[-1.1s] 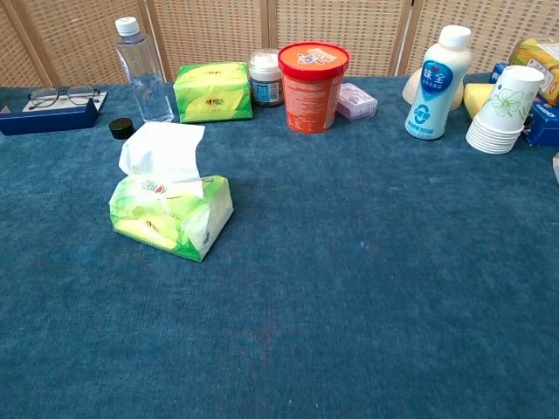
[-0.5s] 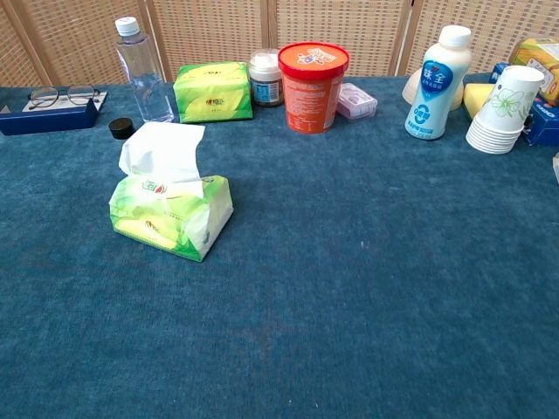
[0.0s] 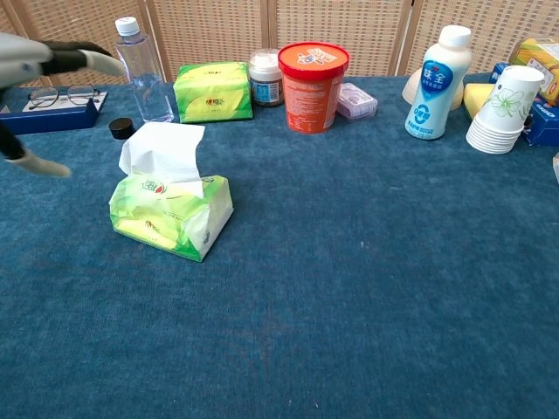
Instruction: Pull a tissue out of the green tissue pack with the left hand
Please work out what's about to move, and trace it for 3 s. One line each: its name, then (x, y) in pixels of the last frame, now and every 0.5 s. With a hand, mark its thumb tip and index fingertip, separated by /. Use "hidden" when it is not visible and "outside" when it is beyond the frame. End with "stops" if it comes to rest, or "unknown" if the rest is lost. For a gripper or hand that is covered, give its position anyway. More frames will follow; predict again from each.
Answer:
green tissue pack: (171, 215) (171, 215) (170, 210) (168, 195) stops
white tissue: (164, 157) (164, 157) (156, 156) (136, 131) (95, 86) (46, 183) (12, 279)
left robot hand: (68, 172)/(124, 71) (172, 179)/(231, 95) (175, 163)/(177, 141) (141, 111)/(124, 106) (66, 47)/(49, 41) (13, 149)/(3, 135) (0, 214)/(15, 175)

